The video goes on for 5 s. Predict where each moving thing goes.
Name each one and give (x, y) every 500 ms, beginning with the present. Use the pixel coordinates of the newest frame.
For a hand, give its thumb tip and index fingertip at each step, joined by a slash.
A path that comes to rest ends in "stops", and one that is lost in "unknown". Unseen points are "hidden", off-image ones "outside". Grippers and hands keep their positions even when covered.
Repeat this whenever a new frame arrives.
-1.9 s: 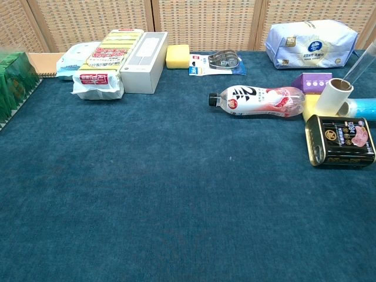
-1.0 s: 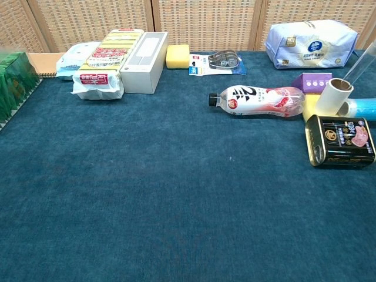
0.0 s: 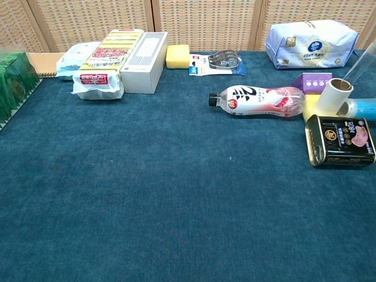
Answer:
clear test tube with white stopper: (355, 73) (354, 73) (351, 72) (345, 71) (338, 70) (336, 66) (338, 54) (342, 41) (346, 30) (352, 41) (359, 64)
blue roll with white end: (360, 109) (360, 109) (360, 109) (361, 111) (362, 116) (363, 126) stops
right robot hand, black and grey: outside (352, 95)/(348, 73) (343, 89)/(345, 67) (334, 83)/(341, 65) (327, 76)/(335, 61) (321, 66)/(333, 55) (319, 52)/(334, 41) (326, 28)/(343, 15) (333, 6)/(351, 2) (348, 0)/(365, 0) outside

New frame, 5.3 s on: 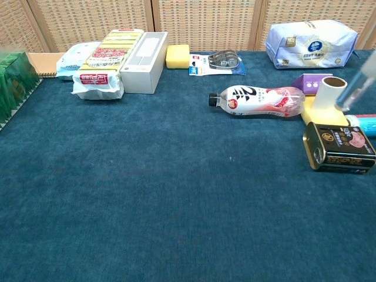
clear test tube with white stopper: (364, 78) (372, 79) (374, 97) (374, 92) (374, 75) (375, 89) (374, 104) (374, 120) (375, 96) (369, 74) (358, 37)

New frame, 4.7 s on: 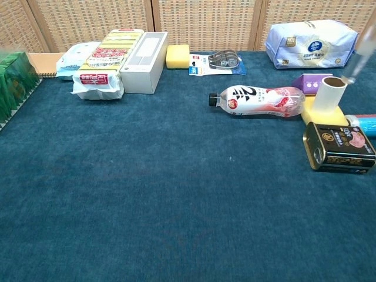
clear test tube with white stopper: (365, 48) (353, 30) (351, 38) (347, 42) (340, 50) (339, 62) (335, 70) (341, 52) (351, 50) (319, 67) (305, 75)
white roll with cardboard core: (329, 95) (329, 95) (329, 95) (329, 95) (329, 96) (328, 96) (328, 96) (328, 96) (329, 96) (320, 93) (317, 92)
right robot hand, black and grey: outside outside (334, 8)/(354, 0) (329, 22)/(348, 11) (318, 44)/(334, 34) (316, 58)/(333, 48) (311, 71)/(328, 60) (320, 65)/(324, 49) (329, 65)/(329, 47) (324, 78)/(320, 42) (335, 71)/(332, 22)

